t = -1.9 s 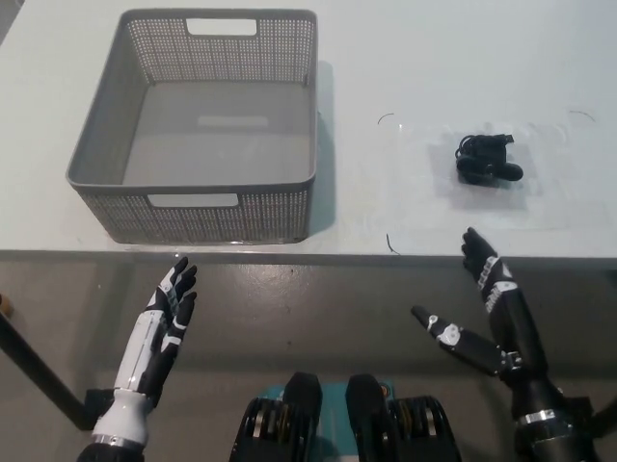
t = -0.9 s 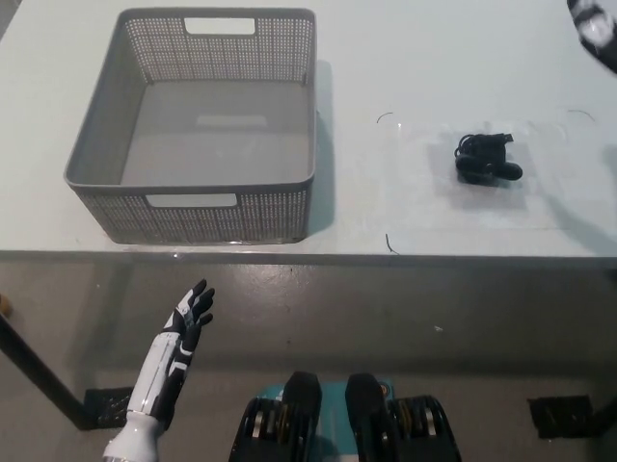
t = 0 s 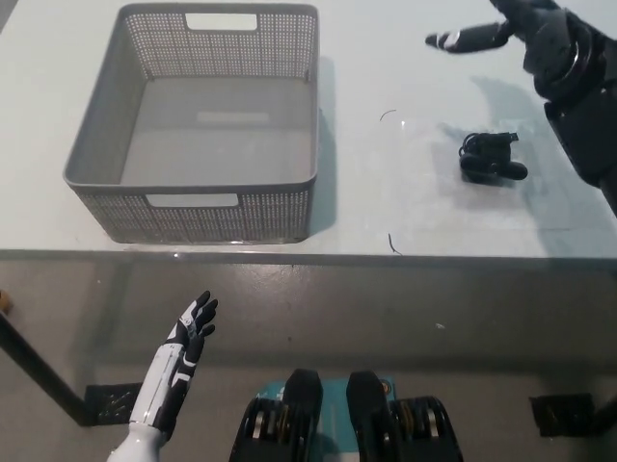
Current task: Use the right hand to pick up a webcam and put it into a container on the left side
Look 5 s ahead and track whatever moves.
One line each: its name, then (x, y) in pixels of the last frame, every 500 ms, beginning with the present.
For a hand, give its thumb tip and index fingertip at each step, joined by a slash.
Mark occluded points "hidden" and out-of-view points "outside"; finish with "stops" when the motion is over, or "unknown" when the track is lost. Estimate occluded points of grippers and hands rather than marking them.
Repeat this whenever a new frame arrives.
black webcam with bundled cable: (489, 159) (489, 159) (489, 159) (489, 159) (490, 159) (494, 161) (501, 163) (506, 164) (524, 159) (548, 153) (550, 46)
right robot hand: (428, 40)/(472, 0) (448, 99)/(487, 48) (450, 121)/(487, 70) (437, 146)/(473, 98) (438, 174)/(470, 130) (445, 174)/(472, 133) (463, 174)/(485, 135) (469, 173)/(492, 136) (493, 157)/(515, 131) (522, 142)/(541, 126) (526, 40)/(544, 36)

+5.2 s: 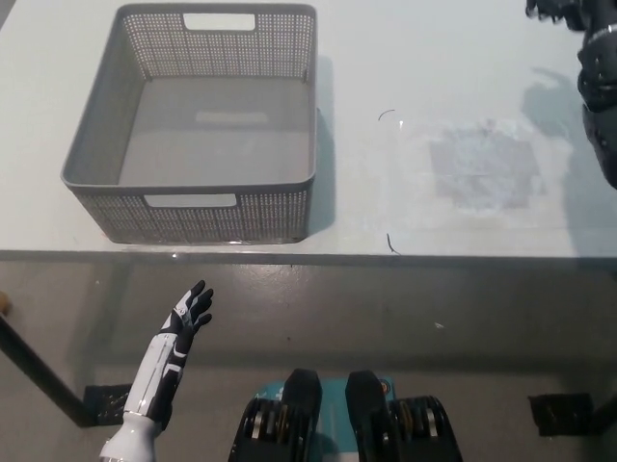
black webcam with bundled cable: (551, 3) hidden (229, 7) (221, 60) (234, 153) (227, 169) stops
left robot hand: (209, 317)/(202, 282) (210, 317)/(203, 282) (212, 320)/(206, 285) (215, 320)/(209, 286) (218, 317)/(214, 282) (221, 316)/(217, 281) (222, 317)/(217, 283) (221, 321)/(217, 287) (219, 325)/(216, 290) (214, 313)/(210, 278) (216, 309)/(212, 273)
right robot hand: (528, 0)/(545, 0) outside (200, 0)/(205, 0) (193, 41)/(193, 15) (196, 106)/(211, 58) (199, 138)/(227, 74) (218, 29)/(258, 15) (305, 0)/(362, 0) (399, 155)/(455, 55) (452, 325)/(503, 244) (449, 358)/(497, 283)

